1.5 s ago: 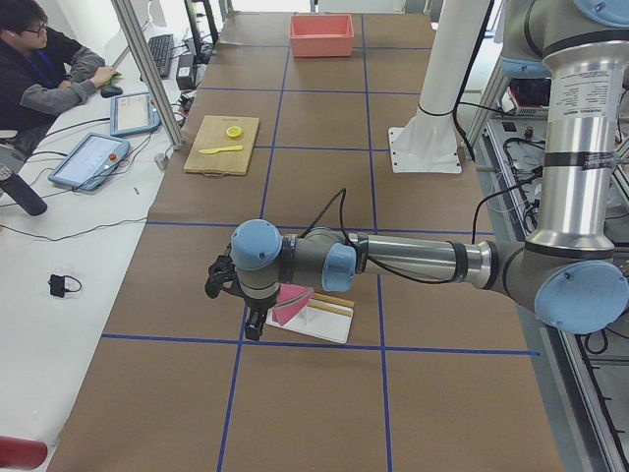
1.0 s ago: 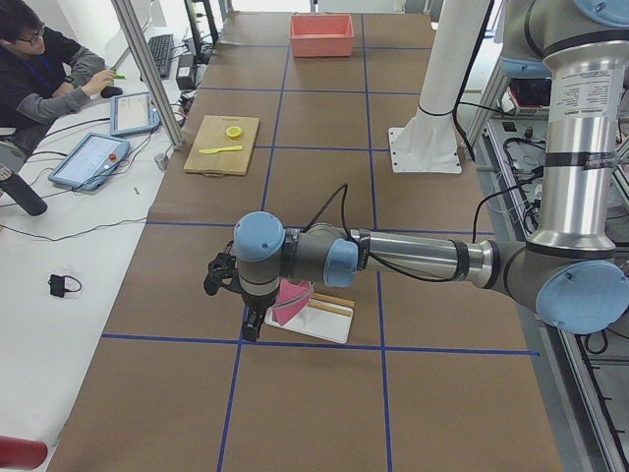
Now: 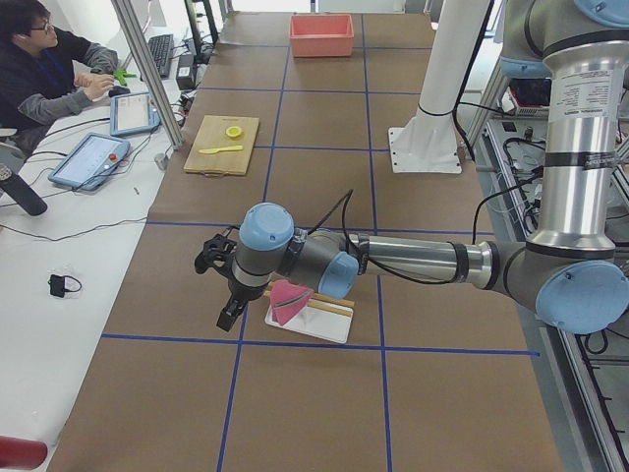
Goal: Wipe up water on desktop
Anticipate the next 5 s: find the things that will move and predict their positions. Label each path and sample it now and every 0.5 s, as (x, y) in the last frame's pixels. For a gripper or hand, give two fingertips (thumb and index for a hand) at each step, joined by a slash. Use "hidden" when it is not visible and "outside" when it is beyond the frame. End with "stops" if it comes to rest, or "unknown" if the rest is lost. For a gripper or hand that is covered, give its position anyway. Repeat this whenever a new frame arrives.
pink cloth: (291, 301) (291, 301) (291, 301) (291, 301) (291, 301) (291, 301) (291, 301) (290, 301) (287, 300) (264, 289) (255, 252)
left gripper: (222, 329)/(228, 321) (243, 329)/(248, 319) (265, 328)/(269, 318) (286, 327)/(289, 317) (287, 326)/(290, 317) (288, 325)/(290, 317) (289, 324)/(291, 318) (288, 320)/(289, 316) (285, 315)/(286, 311) (259, 294)/(260, 290) (252, 251)/(253, 247)
hand on the left: (89, 76)/(100, 79) (93, 72)/(101, 75) (96, 68)/(102, 72) stops
hand on the right: (104, 78)/(113, 79) (93, 69)/(101, 71) (81, 61)/(89, 64) (70, 52)/(77, 57) (78, 56)/(86, 60) (87, 61)/(95, 64) (95, 65)/(104, 67) stops

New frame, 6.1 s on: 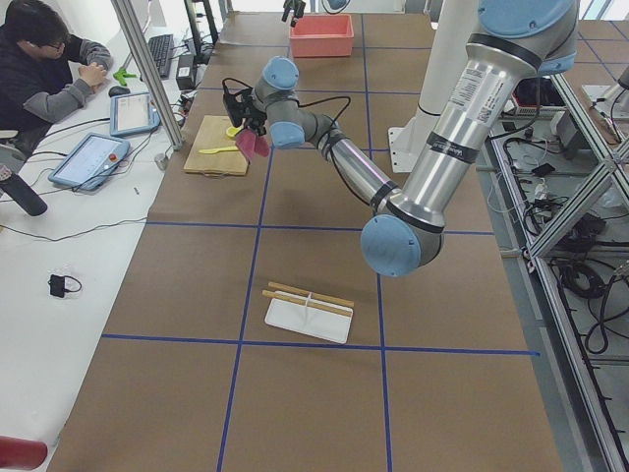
pink cloth: (252, 145) (267, 124) (283, 103) (291, 92) (292, 88) (294, 84) (296, 66) (299, 48) (282, 71) (287, 74) (296, 74)
left gripper: (255, 136)/(257, 133) (271, 115)/(273, 112) (287, 93)/(288, 91) (295, 82)/(298, 80) (298, 79)/(301, 78) (299, 79)/(304, 78) (287, 100)/(293, 100) (275, 122)/(283, 123) (246, 171)/(250, 166) (213, 260)/(220, 254) (187, 346)/(195, 339)
right gripper: (284, 21)/(293, 26) (292, 38)/(300, 42) (300, 55)/(307, 59) (303, 65)/(309, 68) (302, 68)/(306, 71) (301, 70)/(304, 71) (299, 54)/(302, 56) (297, 39)/(300, 41) (284, 58)/(287, 60) (290, 57)/(293, 59) (298, 56)/(301, 57)

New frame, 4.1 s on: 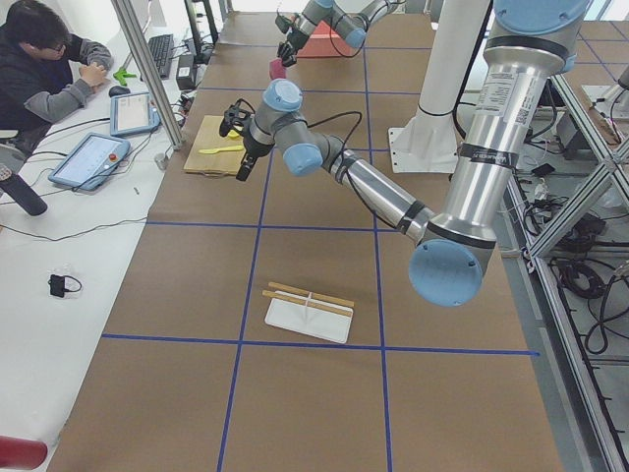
pink cloth: (278, 77) (289, 73) (296, 77) (297, 97) (303, 120) (303, 122) (298, 111) (293, 100) (292, 101) (293, 111) (294, 120)
left gripper: (240, 181)/(244, 175) (207, 279)/(214, 272) (188, 352)/(196, 344) (192, 374)/(198, 364) stops
right gripper: (281, 62)/(284, 64) (292, 56)/(295, 57) (298, 60)/(301, 61) (297, 85)/(300, 85) (303, 115)/(306, 115) (303, 117)/(306, 117) (300, 103)/(303, 103) (296, 89)/(299, 89) (295, 92)/(298, 92) (294, 104)/(297, 104) (294, 117)/(297, 117)

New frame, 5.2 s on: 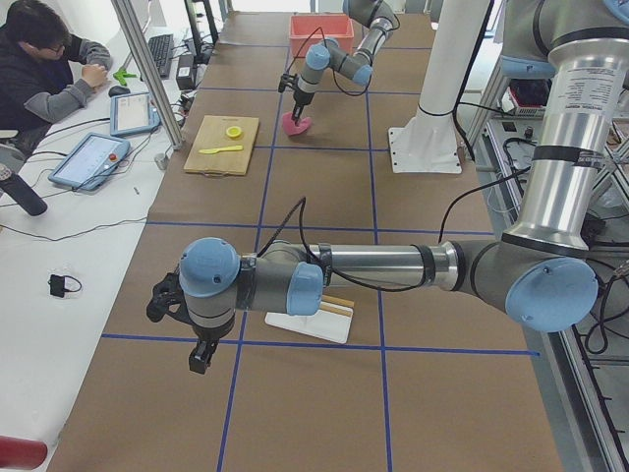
pink cloth: (295, 124) (298, 140) (293, 111) (288, 76) (291, 43) (297, 13) (317, 4) (324, 9) (330, 15) (329, 32) (329, 32)
left gripper: (197, 373)/(202, 363) (199, 374)/(205, 365) (212, 380)/(217, 370) (225, 386)/(229, 376) (239, 386)/(243, 376) (252, 383)/(255, 374) stops
right gripper: (294, 122)/(297, 122) (296, 135)/(299, 135) (293, 100)/(296, 100) (291, 60)/(294, 60) outside outside outside outside outside outside outside
hand on the left: (97, 65)/(101, 71) (97, 65)/(101, 71) (97, 65)/(101, 71) (97, 65)/(101, 71) (97, 65)/(101, 71) (97, 66)/(101, 72) (95, 68)/(97, 74) (89, 72)/(87, 78) (82, 76)/(76, 83) (79, 76)/(72, 83) (76, 75)/(68, 81)

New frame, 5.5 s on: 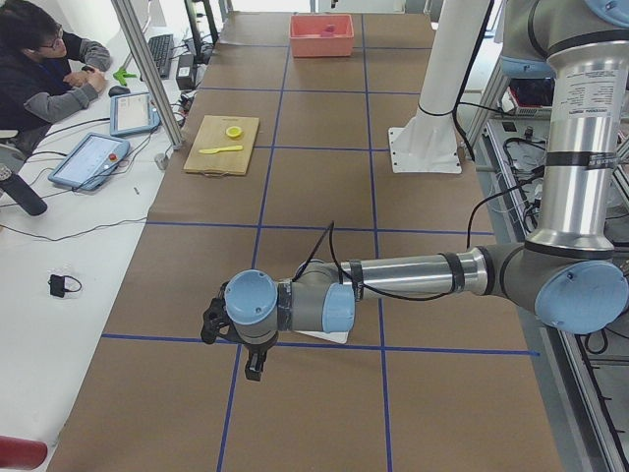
left gripper: (253, 380)/(255, 370) (253, 381)/(256, 371) (254, 382)/(257, 372) (255, 381)/(258, 371) (256, 375)/(259, 365) (258, 371)/(260, 361) (259, 368)/(262, 358) (261, 365)/(264, 355) (261, 368)/(264, 359) (262, 372)/(265, 363) (263, 374)/(265, 364)

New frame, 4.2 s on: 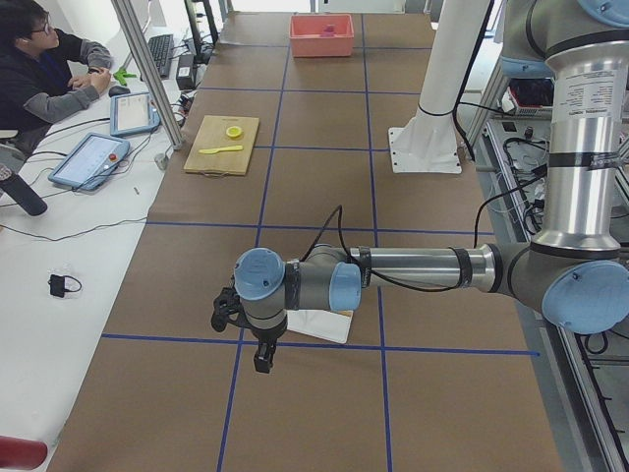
hand on the left: (77, 78)/(69, 85) (78, 77)/(71, 84) (80, 77)/(73, 84) (81, 77)/(75, 84) (81, 77)/(75, 84) (81, 78)/(76, 85) (80, 78)/(74, 85) (80, 78)/(73, 85) (81, 78)/(74, 85) (81, 76)/(80, 82) (81, 74)/(85, 78)

